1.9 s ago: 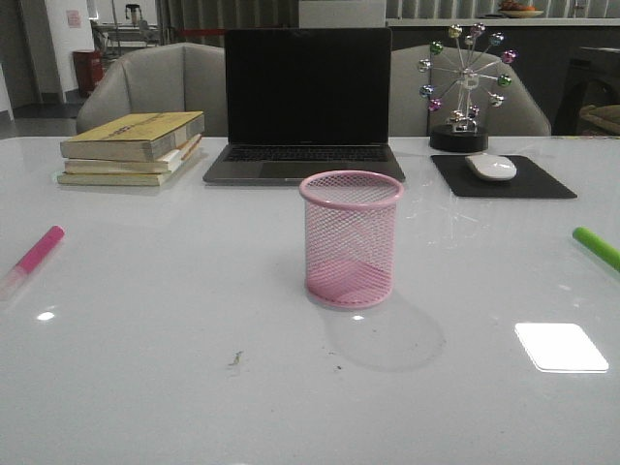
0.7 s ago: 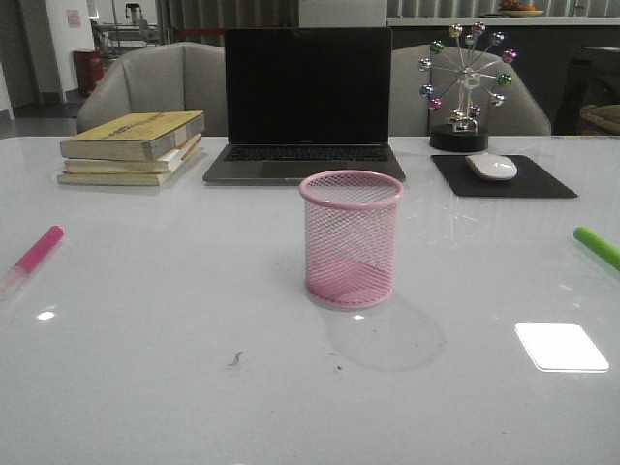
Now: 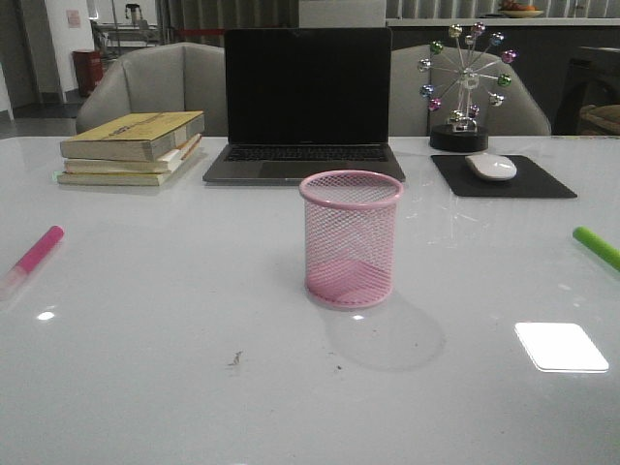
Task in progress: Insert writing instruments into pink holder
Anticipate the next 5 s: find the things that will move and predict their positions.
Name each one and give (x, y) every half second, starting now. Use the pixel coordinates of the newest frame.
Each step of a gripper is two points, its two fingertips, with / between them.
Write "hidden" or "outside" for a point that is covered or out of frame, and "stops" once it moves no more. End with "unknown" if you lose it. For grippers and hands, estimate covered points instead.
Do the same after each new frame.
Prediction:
green highlighter pen: (610, 256) (610, 256) (610, 256) (610, 256) (611, 256) (614, 253) (593, 209) (473, 107) (349, 126) (346, 219) (347, 220)
robot's right gripper: outside outside outside outside (582, 250)/outside (589, 257)/outside (581, 205)/(609, 205) (435, 40)/(464, 42) (322, 76)/(351, 77) (317, 78)/(360, 79) outside

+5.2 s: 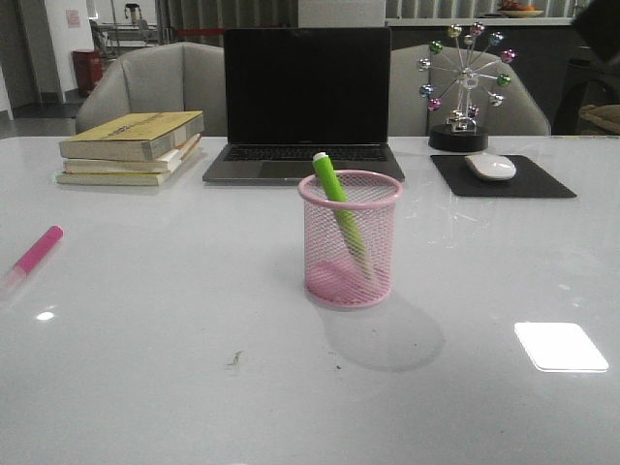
pink highlighter pen: (30, 262) (30, 262) (30, 262) (30, 262) (30, 262) (30, 262) (15, 261) (28, 154) (184, 79) (337, 94) (362, 141)
robot's left gripper: outside outside outside outside/(38, 206) (29, 236)/(77, 235) (27, 250)/(74, 250) (36, 255)/(55, 256) (46, 147)/(65, 148) outside (372, 46)/(396, 45) (372, 78)/(404, 77)

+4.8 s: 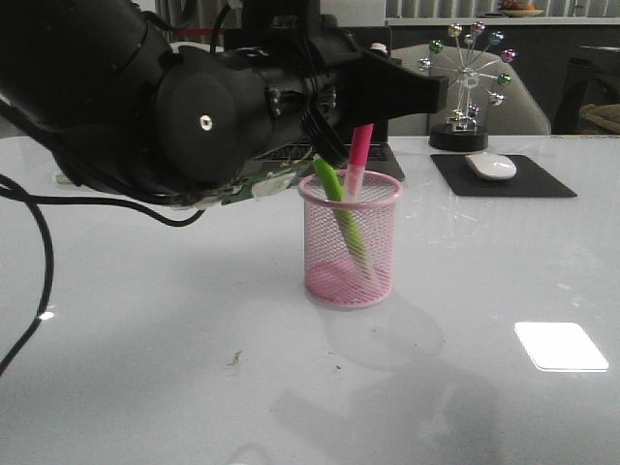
pink highlighter pen: (364, 124) (360, 164) (355, 204) (354, 220) stops
robot's left gripper: (376, 80)/(400, 79) (368, 78)/(409, 77) outside outside outside outside outside outside outside outside outside

